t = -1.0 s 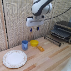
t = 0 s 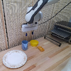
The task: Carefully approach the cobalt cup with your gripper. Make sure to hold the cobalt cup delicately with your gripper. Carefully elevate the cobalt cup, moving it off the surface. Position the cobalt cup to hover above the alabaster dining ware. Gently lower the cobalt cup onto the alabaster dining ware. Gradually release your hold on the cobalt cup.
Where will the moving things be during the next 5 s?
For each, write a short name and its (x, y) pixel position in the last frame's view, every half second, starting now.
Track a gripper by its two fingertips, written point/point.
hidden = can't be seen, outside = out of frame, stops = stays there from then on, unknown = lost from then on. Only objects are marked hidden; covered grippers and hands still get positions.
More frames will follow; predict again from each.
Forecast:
blue cup: (25, 45) (25, 45) (25, 45) (25, 45) (24, 43) (24, 41) (22, 38) (18, 37) (13, 43) (13, 49) (13, 52)
gripper: (32, 35)/(27, 36) (32, 39)/(27, 40) (32, 43)/(26, 44) (32, 44)/(26, 46) (30, 45)/(28, 45) (27, 42)/(27, 42) (26, 35)/(26, 35) (21, 36)/(21, 36) (17, 42)/(17, 42) (16, 49)/(16, 49) (17, 54)/(17, 54)

